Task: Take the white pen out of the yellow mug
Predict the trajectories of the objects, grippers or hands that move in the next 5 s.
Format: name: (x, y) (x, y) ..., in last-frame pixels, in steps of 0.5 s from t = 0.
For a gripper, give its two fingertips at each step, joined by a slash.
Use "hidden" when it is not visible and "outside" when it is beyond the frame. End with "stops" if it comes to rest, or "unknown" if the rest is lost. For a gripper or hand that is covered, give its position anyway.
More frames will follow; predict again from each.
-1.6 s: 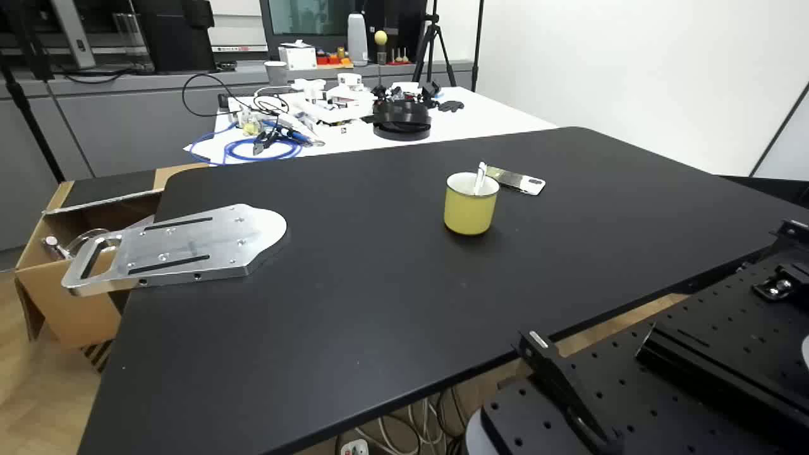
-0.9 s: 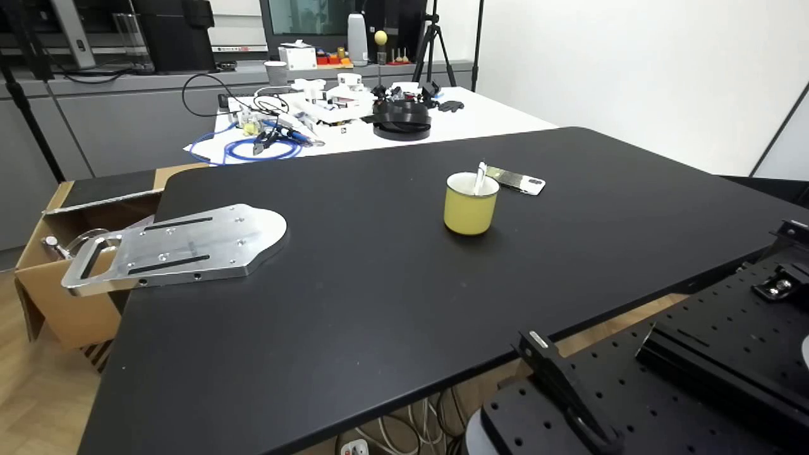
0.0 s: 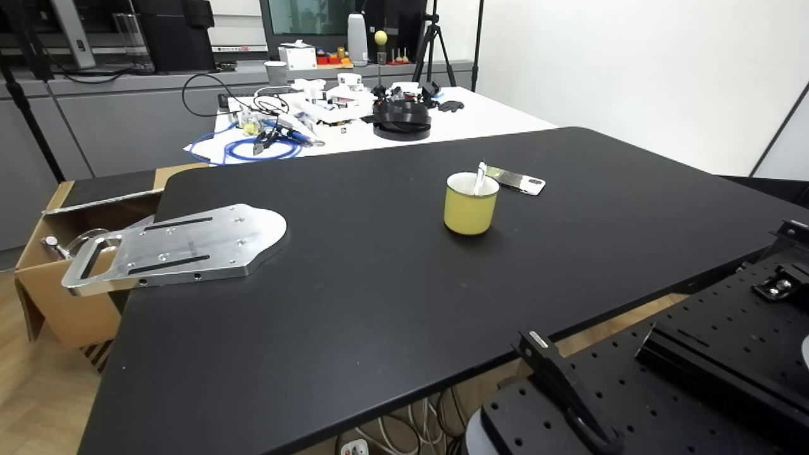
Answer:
gripper: outside outside (711, 33)/(633, 40) (651, 101)/(586, 101) (599, 138)/(545, 131) (565, 149)/(518, 138) (537, 153)/(494, 141) (520, 164)/(479, 152) (509, 162)/(468, 150) (508, 168)/(468, 156) (501, 175)/(465, 164)

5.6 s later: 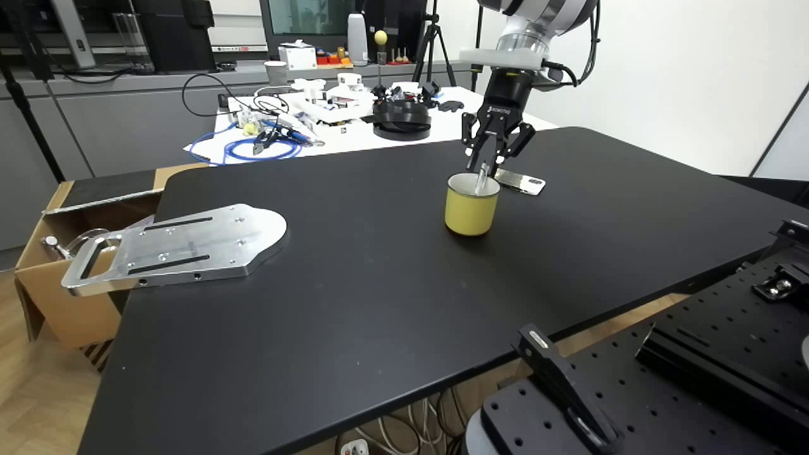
white pen: (477, 193) (476, 193) (474, 188) (475, 158) (501, 130) (558, 121) (622, 132) (629, 158) (636, 184) (639, 204) (632, 212)
gripper: (490, 176)/(471, 171) (490, 176)/(480, 173) (488, 174)/(481, 172) (487, 143)/(479, 141) (515, 107)/(507, 105) (571, 99)/(563, 98) (642, 114)/(634, 113) (659, 143)/(651, 143) (653, 173)/(645, 172) (655, 192)/(646, 191) (657, 200)/(639, 199)

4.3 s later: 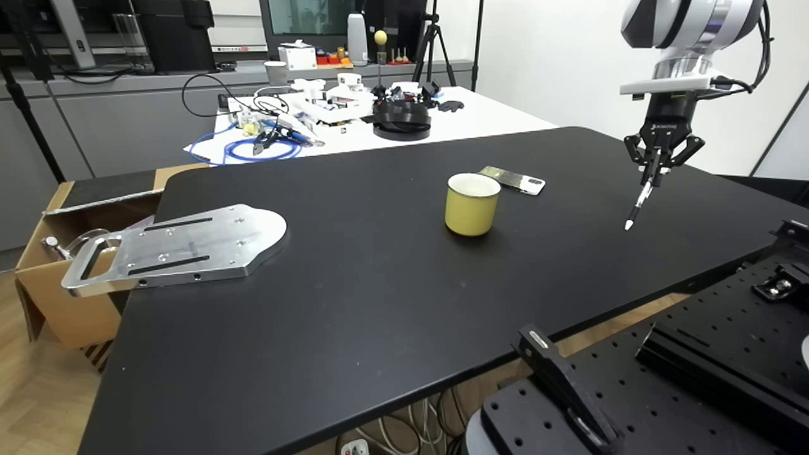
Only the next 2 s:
white pen: (641, 201) (634, 209) (627, 217) stops
gripper: (654, 187)/(646, 186) (655, 200)/(645, 199) (656, 189)/(622, 186) (653, 144)/(606, 144) (641, 125)/(595, 125)

